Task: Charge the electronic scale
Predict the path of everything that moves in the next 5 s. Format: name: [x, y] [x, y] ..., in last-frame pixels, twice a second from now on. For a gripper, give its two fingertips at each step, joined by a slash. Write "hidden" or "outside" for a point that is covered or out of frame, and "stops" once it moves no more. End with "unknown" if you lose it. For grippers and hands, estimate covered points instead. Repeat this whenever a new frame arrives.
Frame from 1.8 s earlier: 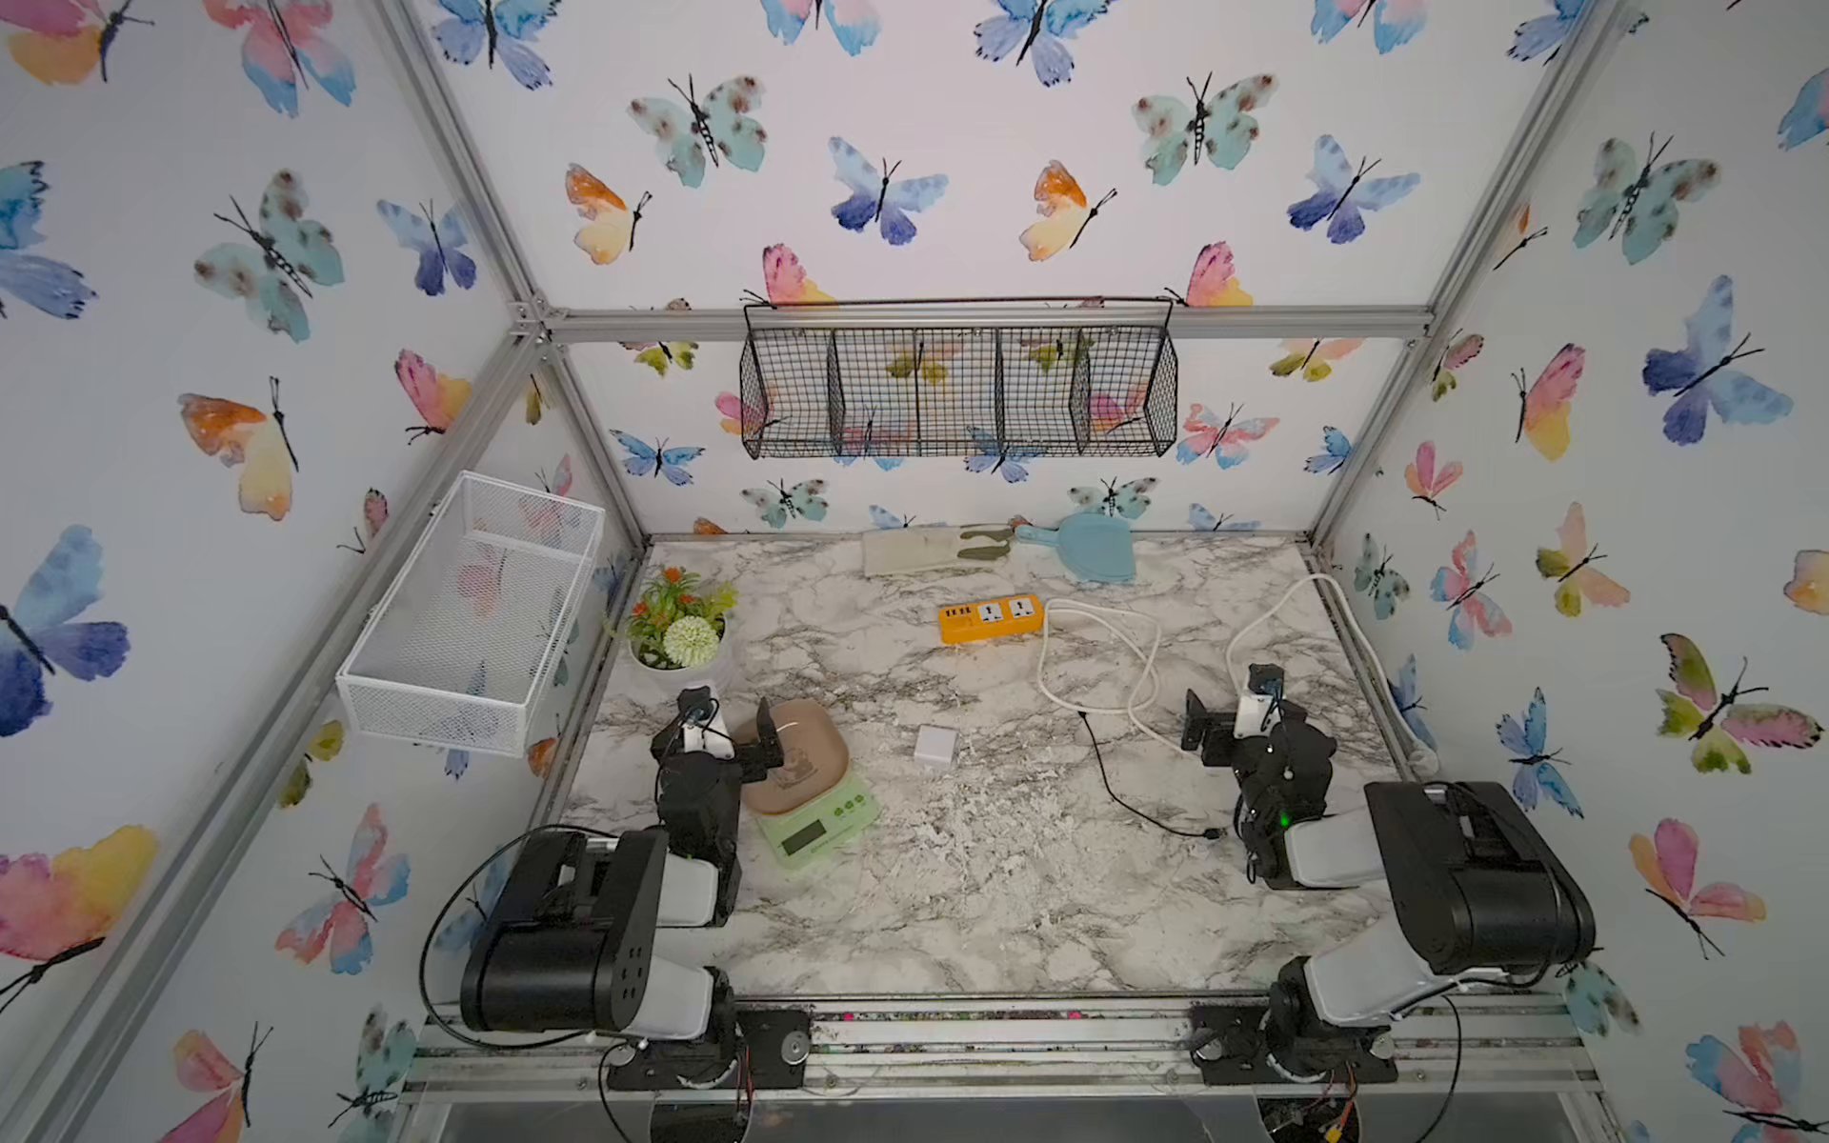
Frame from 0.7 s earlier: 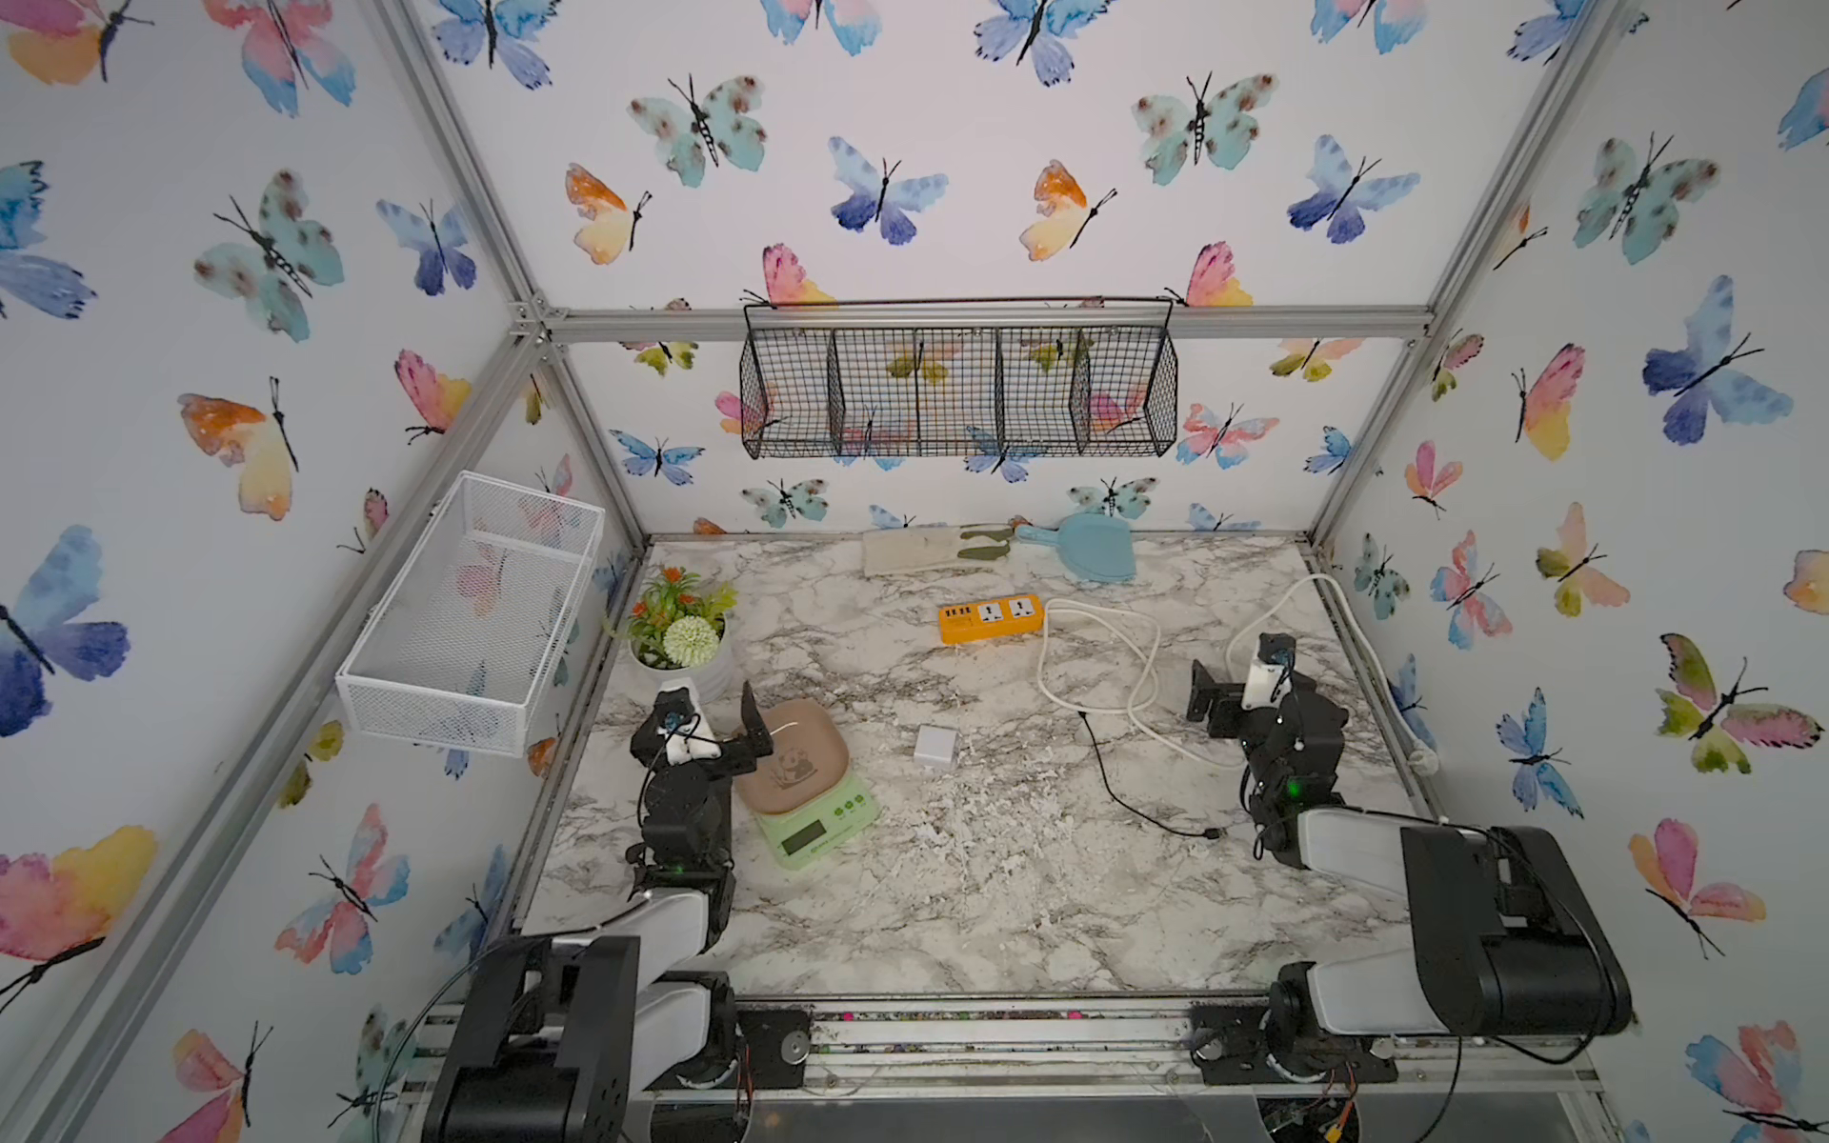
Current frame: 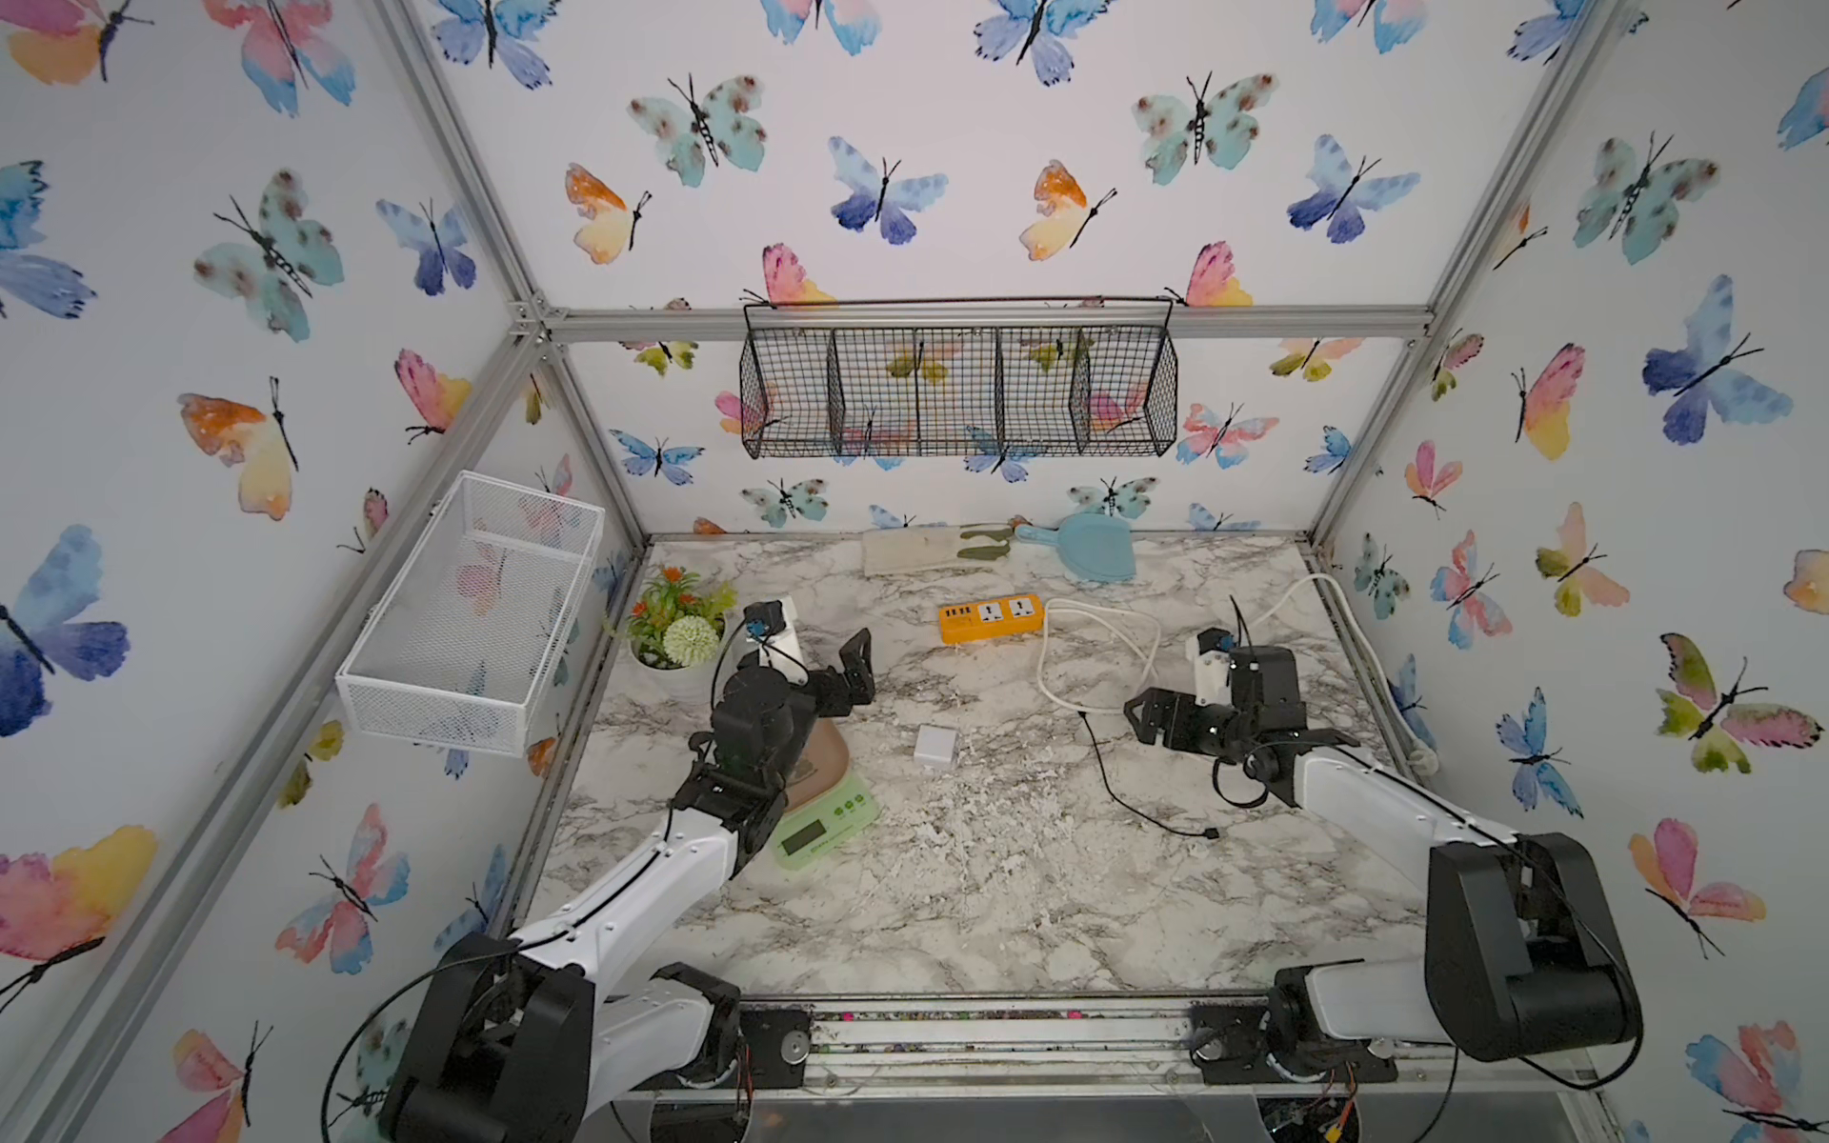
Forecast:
black USB cable: [1126, 806] [1126, 806] [1126, 806] [1126, 806] [1126, 806] [1126, 806] [1126, 806] [1126, 806] [1123, 800] [1066, 721] [1041, 687]
left gripper: [792, 629]/[866, 629] [832, 649]/[897, 649] [851, 658]/[904, 653] [861, 667]/[910, 659] [870, 671]/[918, 662] [932, 723]/[972, 723] [929, 726]/[969, 723] [932, 726]/[972, 726] [932, 726]/[972, 723] [964, 746]/[1006, 764] [993, 744]/[1024, 768]
right gripper: [1123, 709]/[1166, 689] [1072, 754]/[1089, 726] [1107, 788]/[1115, 754] [1112, 822]/[1113, 781] [1114, 810]/[1112, 768] [1083, 723]/[1089, 697] [1109, 820]/[1106, 777] [1120, 826]/[1109, 786] [1115, 803]/[1112, 786] [1064, 725]/[1063, 714] [1040, 691]/[1040, 682]

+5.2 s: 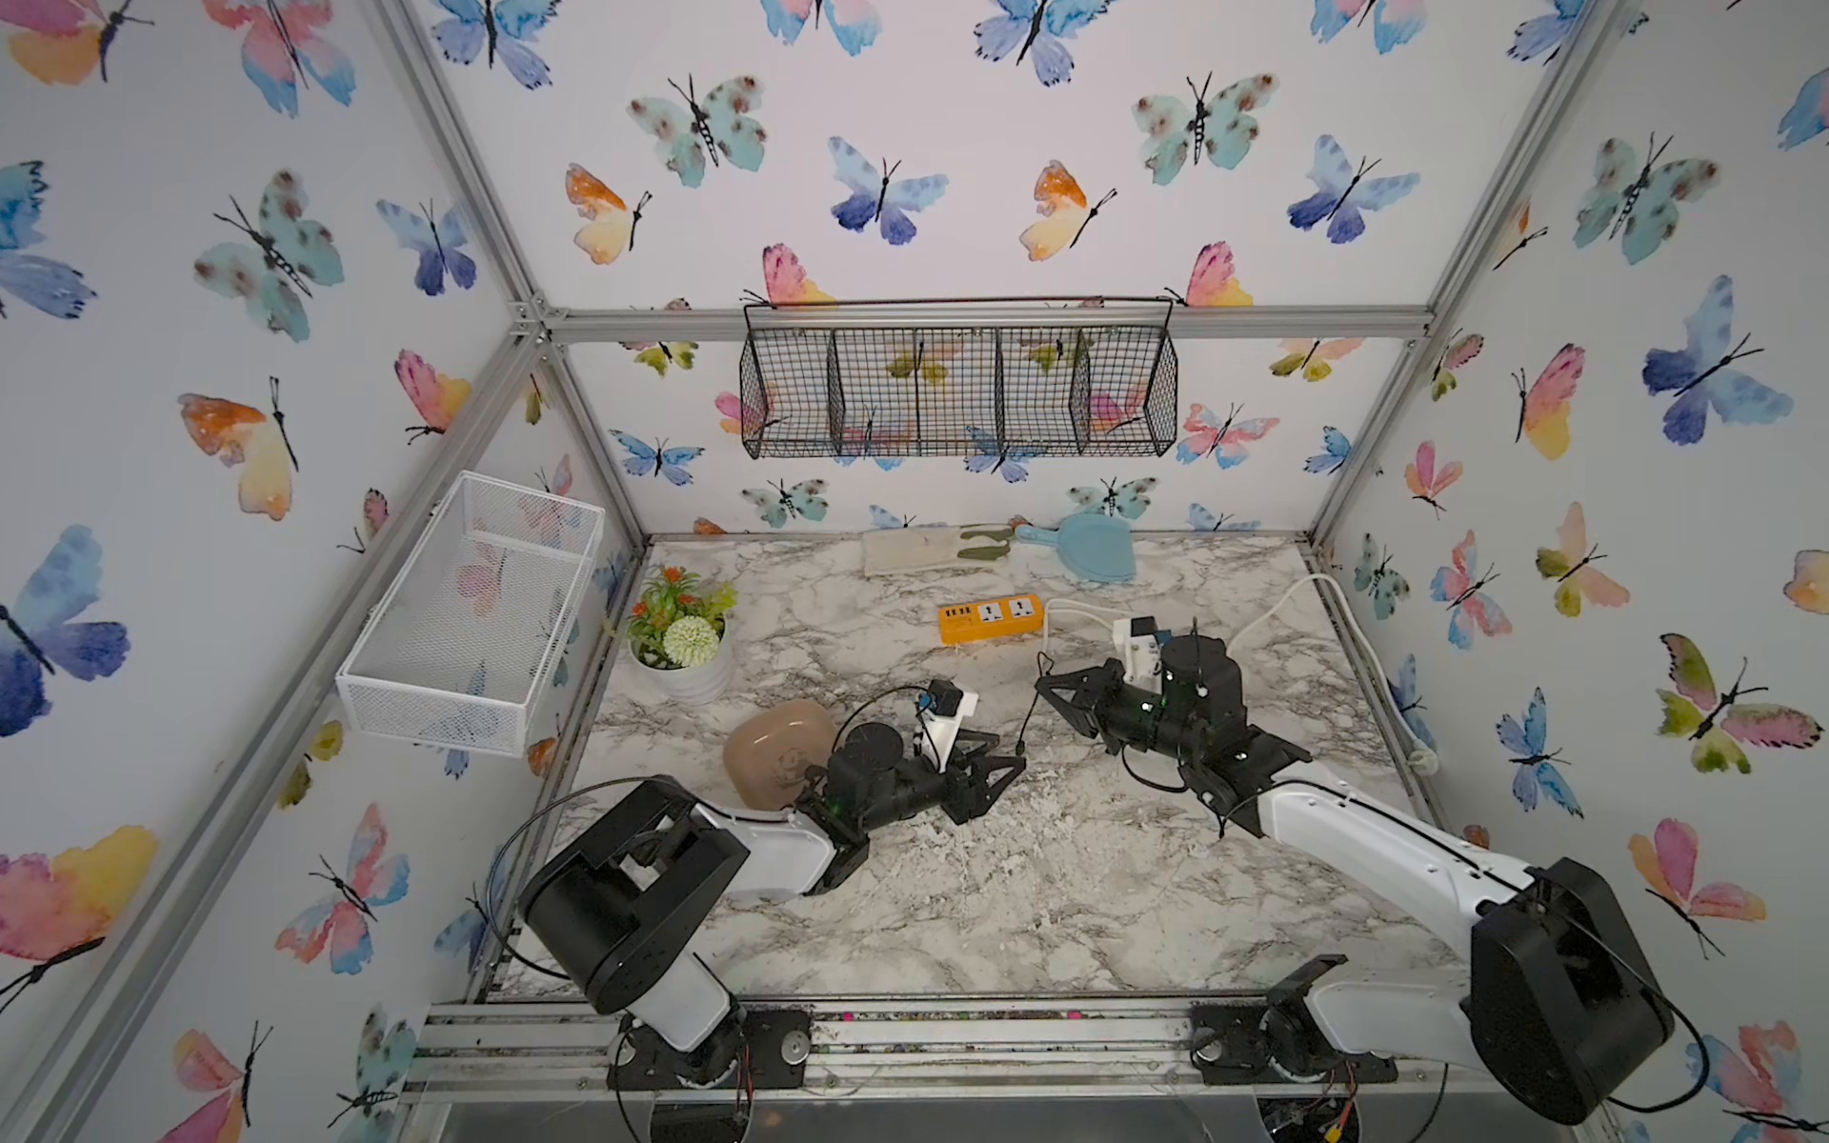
black USB cable: [1040, 686] [1040, 683] [1045, 676] [1036, 681] [1057, 727] [1072, 718] stops
left gripper: [1003, 737]/[1026, 760] [1020, 743]/[1029, 752] [1026, 738]/[1028, 746] [1015, 708]/[1015, 717] [1018, 715]/[1015, 724] [1020, 704]/[1017, 713] stops
right gripper: [1037, 689]/[1037, 680] [1037, 686]/[1037, 677] [1035, 680]/[1039, 663] [1025, 701]/[1041, 649] [1022, 692]/[1023, 645] [1019, 694]/[1021, 672] stops

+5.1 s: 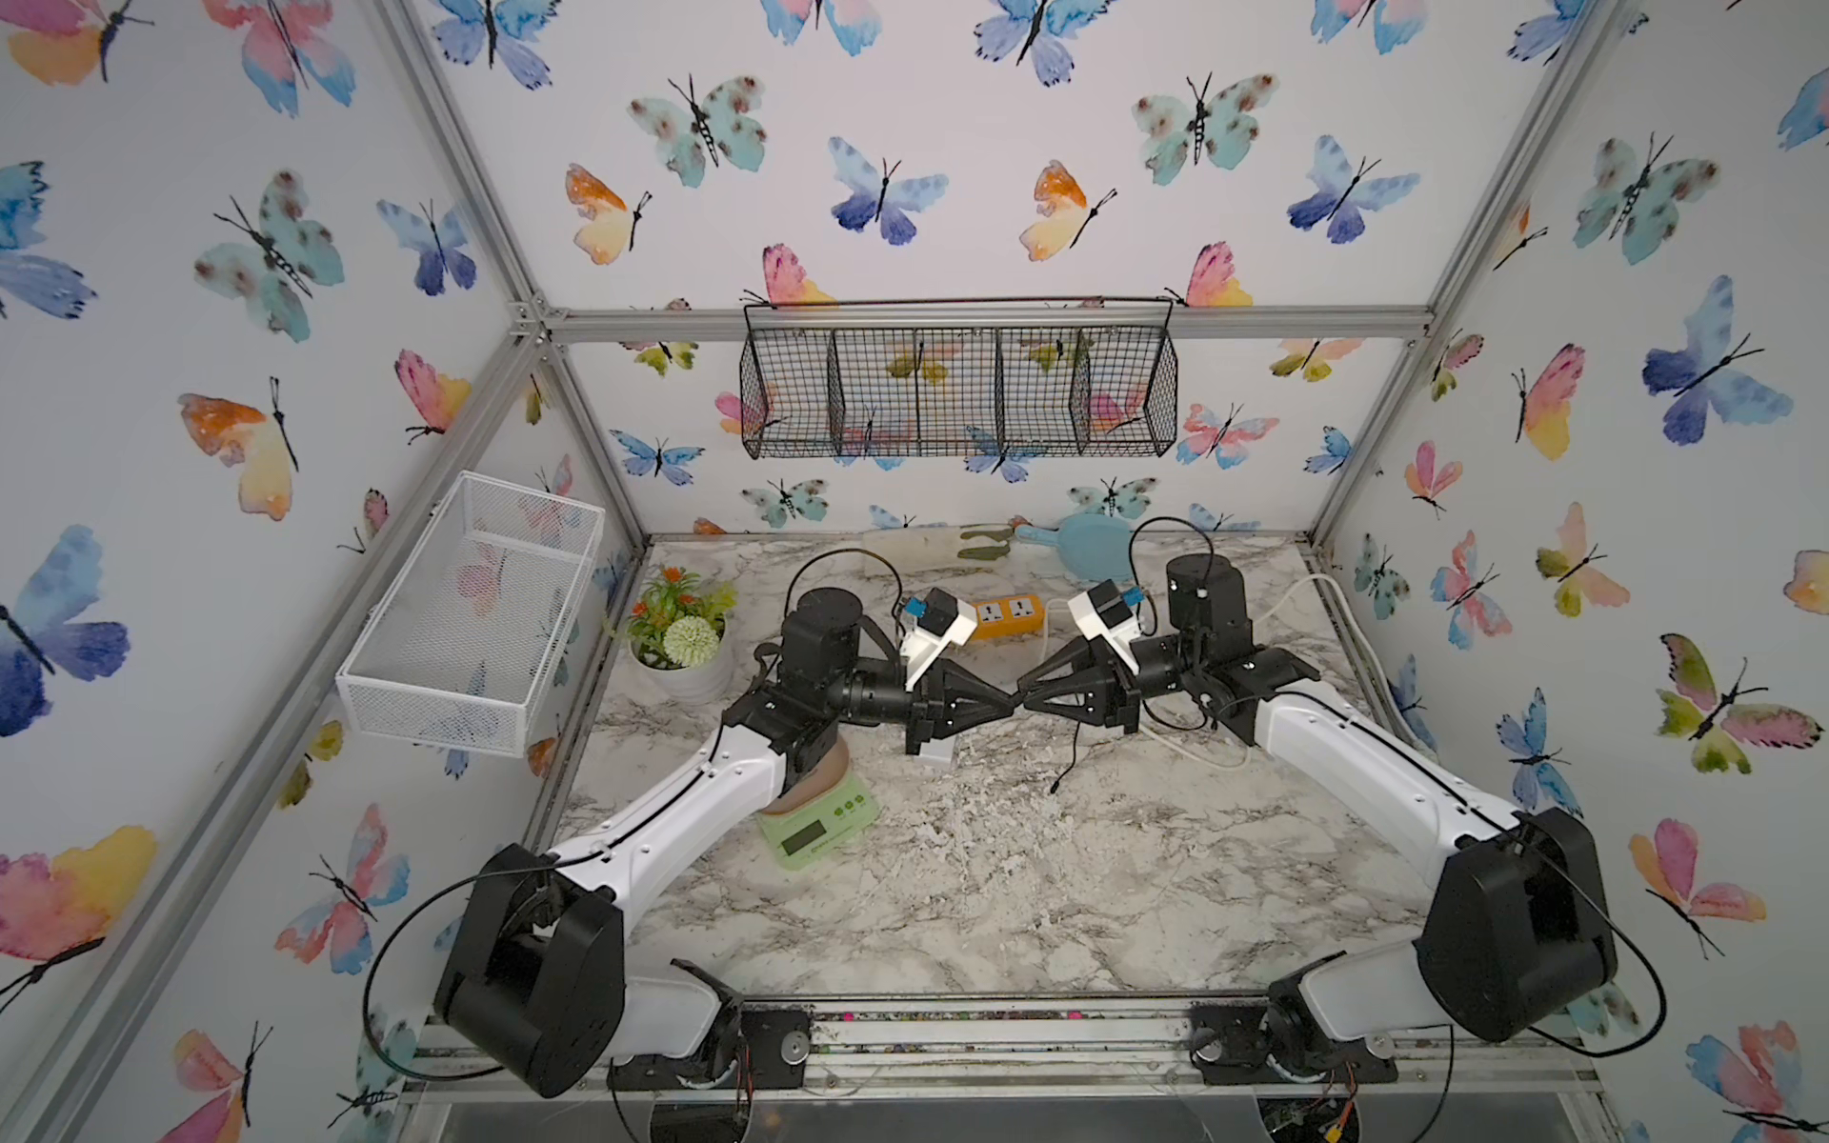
black USB cable: [1075, 723] [1072, 718] [1076, 720] [1085, 720] [1112, 734] [1121, 732] [1132, 732] [1135, 740] [1121, 754] [1111, 775] [1099, 774]
white charger adapter: [934, 743] [934, 743] [934, 743] [934, 743] [934, 743] hidden hidden hidden hidden [1006, 732] [1011, 733]
left gripper: [1017, 700]/[1015, 709] [1020, 694]/[1017, 704] [1001, 685]/[1005, 702] [938, 652]/[971, 689] [957, 680]/[983, 706] [969, 718]/[995, 751] [1006, 781]/[1023, 817] [998, 802]/[1004, 832] [981, 783]/[989, 810] [998, 725]/[1016, 756] [999, 722]/[1019, 753]
right gripper: [1020, 703]/[1015, 680] [1019, 699]/[1015, 676] [1013, 692]/[1014, 681] [1016, 680]/[1019, 673] [1052, 677]/[1055, 669] [1064, 675]/[1066, 669] [1075, 674]/[1078, 669] [1077, 681]/[1080, 675] [1063, 700]/[1066, 694] [1047, 723]/[1050, 717] [1033, 727]/[1036, 721]

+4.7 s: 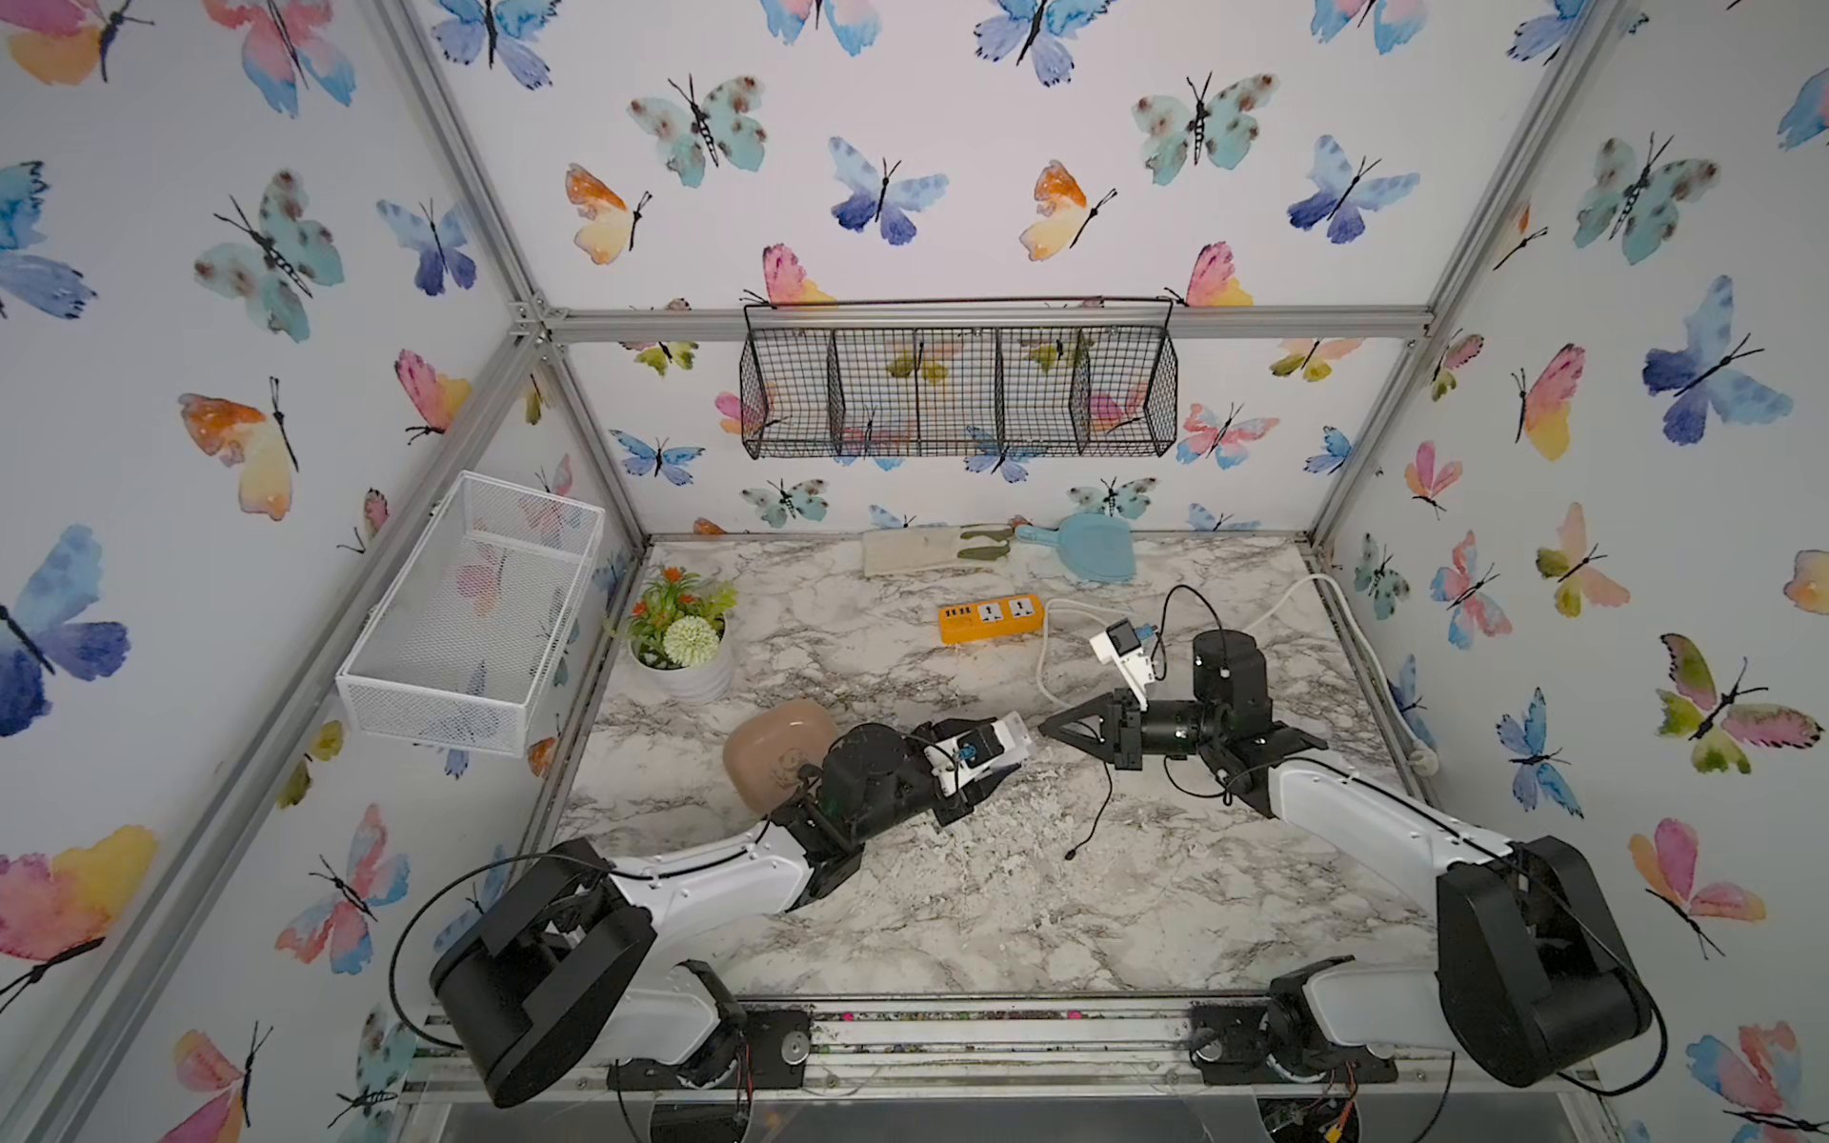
black USB cable: [1103, 777] [1096, 772] [1092, 767] [1092, 764] [1092, 763] [1092, 757] [1086, 757] [1086, 759] [1080, 758] [1072, 760] [1063, 752]
right gripper: [1037, 729]/[1040, 723] [1030, 725]/[1033, 719] [1026, 721]/[1029, 716] [1028, 716]/[1031, 711] [1029, 714]/[1032, 707] [1027, 706]/[1030, 699] [1017, 709]/[1020, 703] [1017, 711]/[1020, 705] [1012, 713]/[1014, 708] [1003, 714]/[1006, 709] [997, 732]/[1003, 703]

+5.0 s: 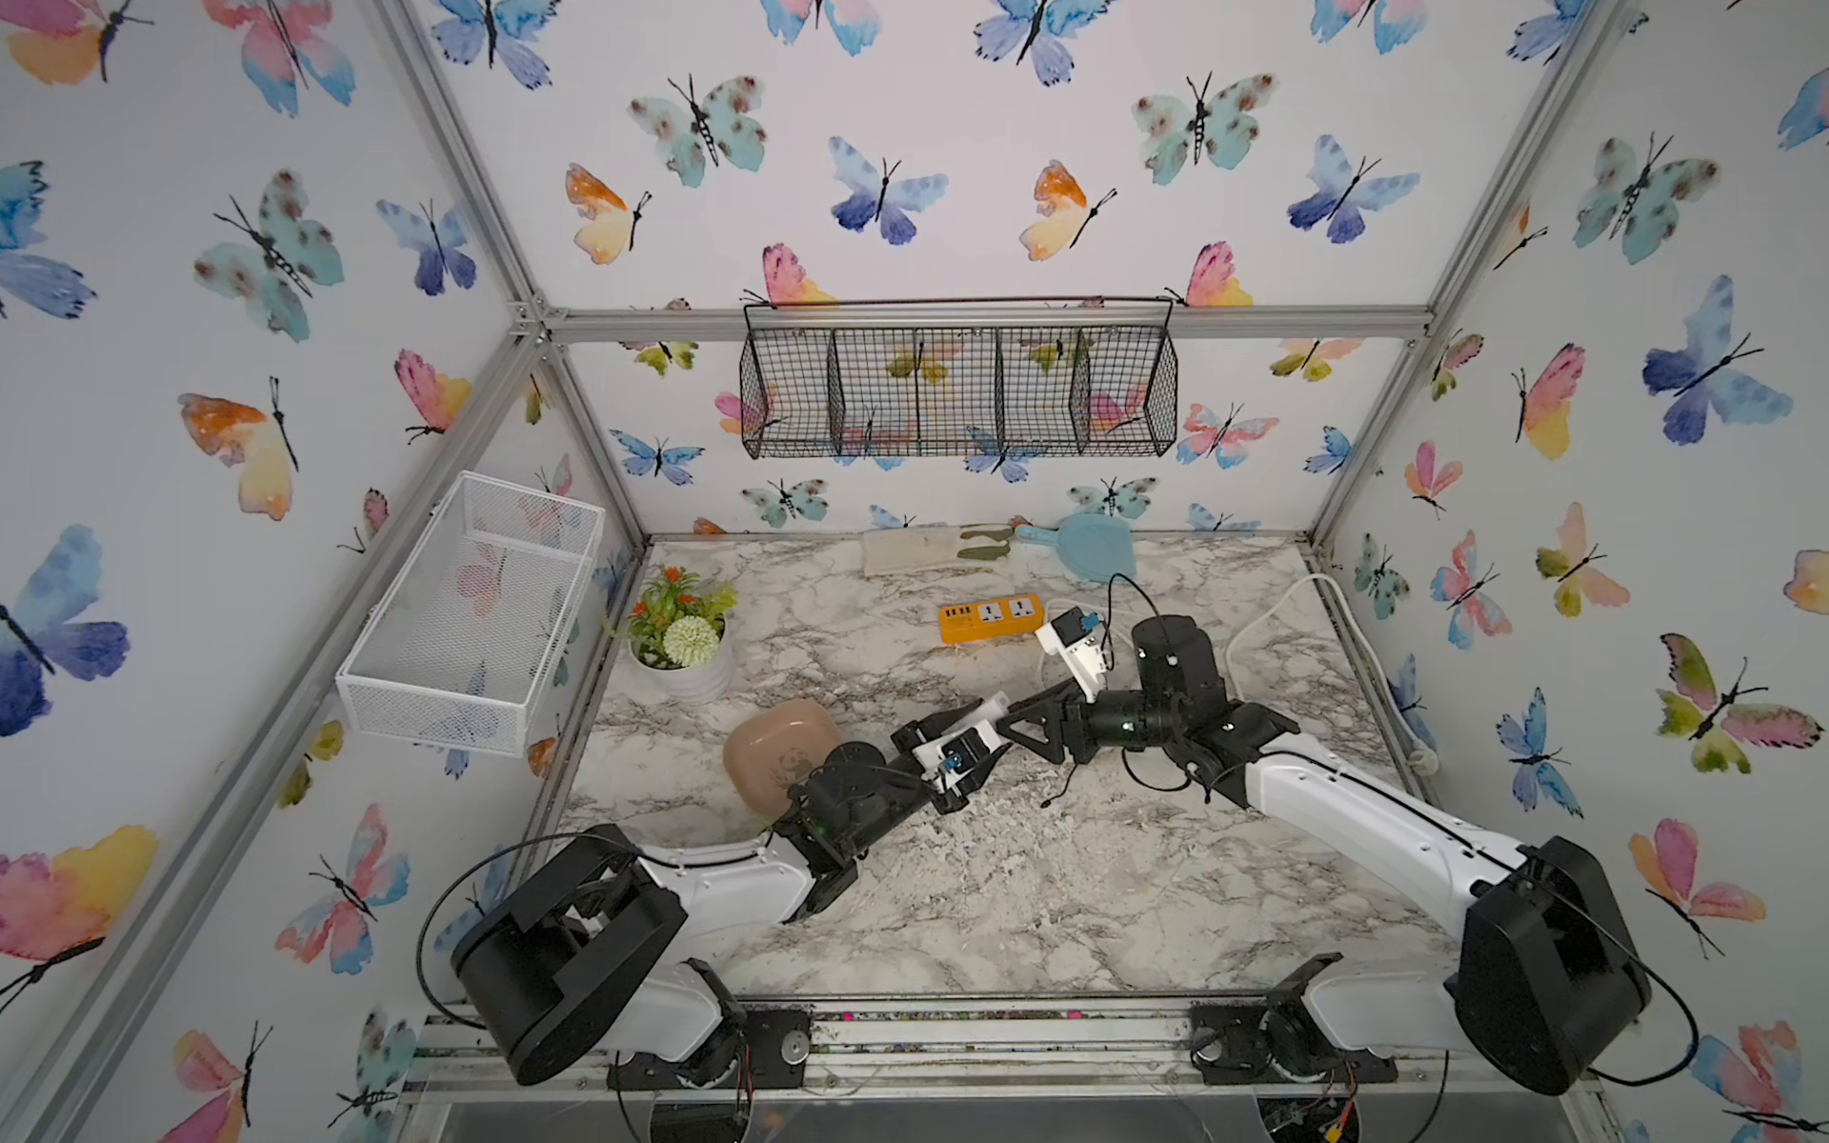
black USB cable: [1063, 752] [1048, 749] [1038, 715] [1029, 663] [1022, 643] [1019, 645] [1017, 651] [1017, 662] stops
left gripper: [980, 703]/[1006, 734] [978, 699]/[1004, 730] [962, 693]/[999, 735] [938, 686]/[994, 745] [923, 685]/[986, 747] [919, 686]/[981, 746] stops
right gripper: [997, 732]/[1003, 703] [989, 723]/[1001, 697] [986, 687]/[1002, 667] [986, 637]/[1005, 625] [982, 619]/[1002, 610] [979, 620]/[1000, 612] [979, 622]/[1002, 613] [984, 629]/[1007, 620] stops

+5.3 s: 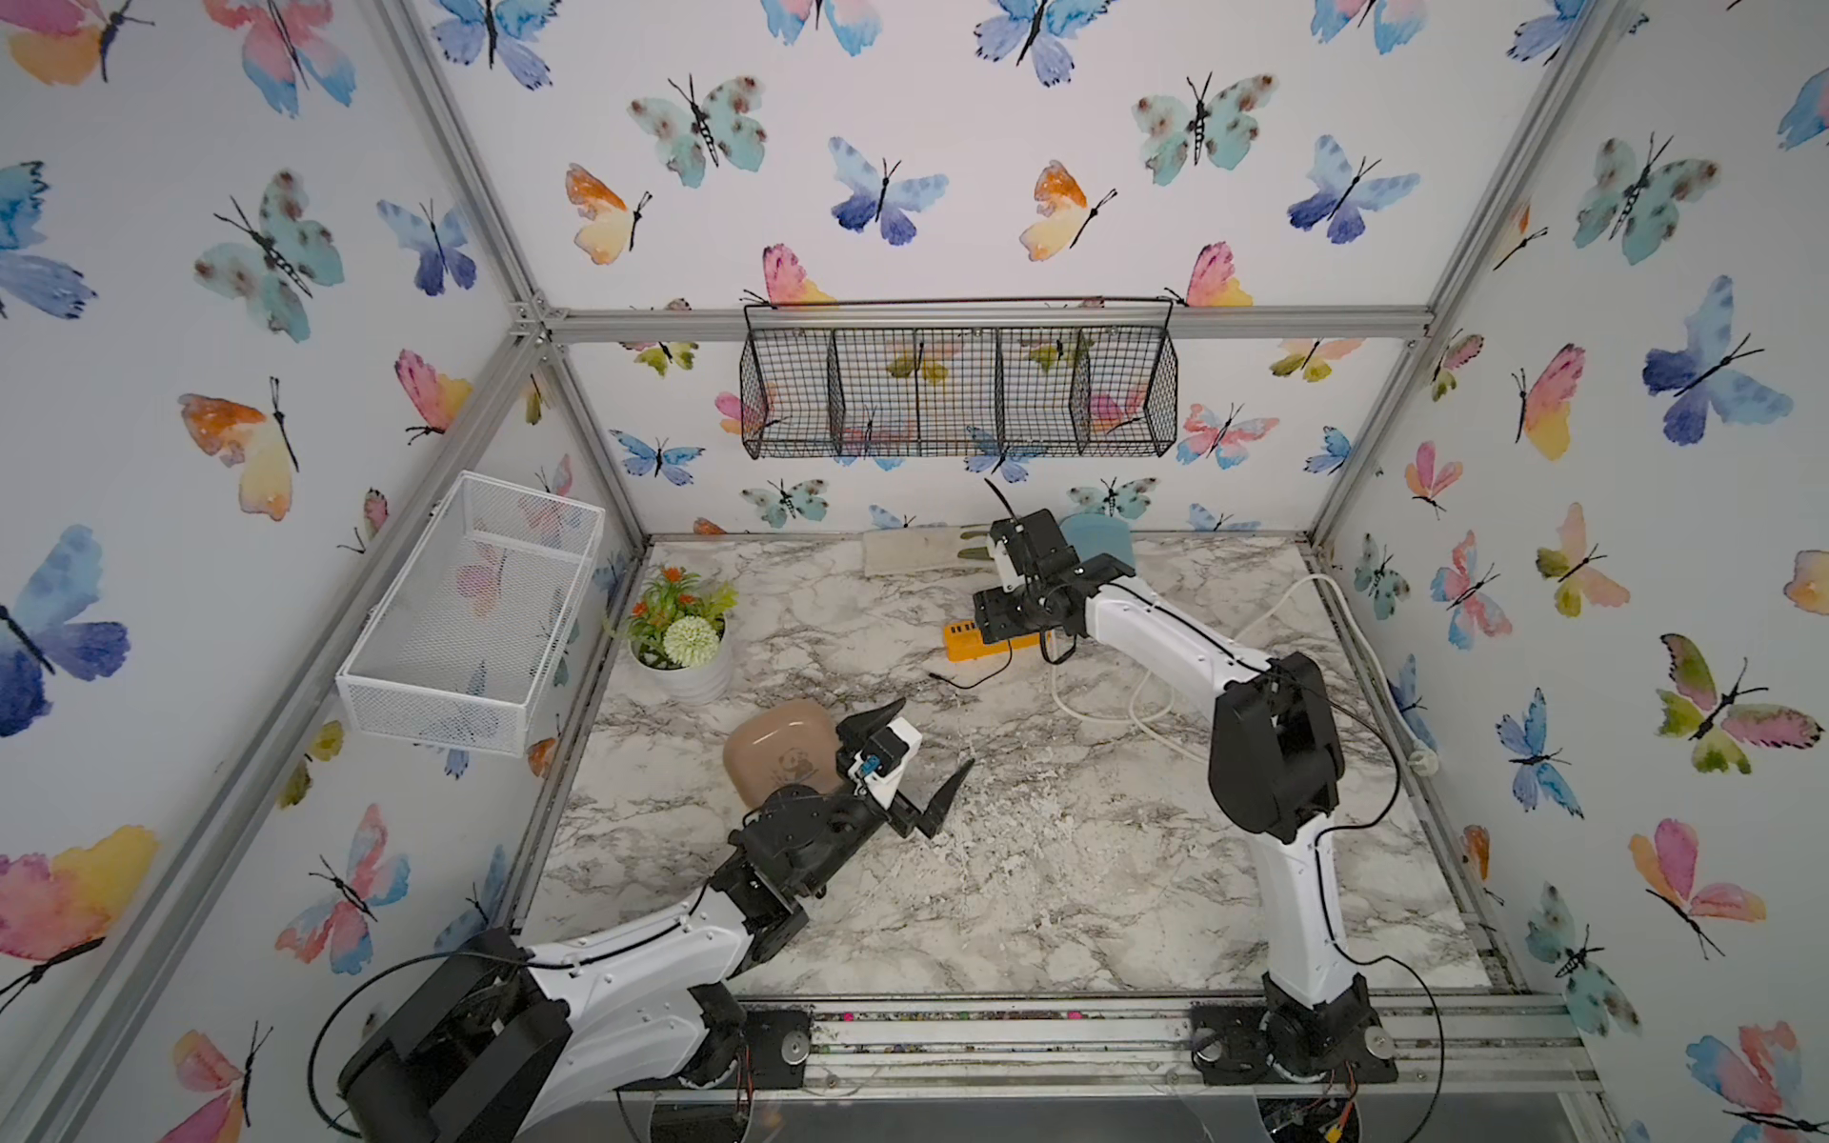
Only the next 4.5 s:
left gripper: [906, 697]/[972, 757] [901, 690]/[968, 731] [896, 683]/[965, 705] [895, 680]/[964, 695] [897, 680]/[966, 697] [919, 672]/[972, 694] [950, 670]/[981, 699] [961, 692]/[985, 718] [965, 707]/[982, 726] [969, 723]/[977, 733]
right gripper: [983, 637]/[989, 600] [977, 655]/[986, 623] [971, 673]/[984, 645] [971, 678]/[983, 656] [974, 675]/[983, 659] [985, 674]/[990, 666] [996, 675]/[999, 666] stops

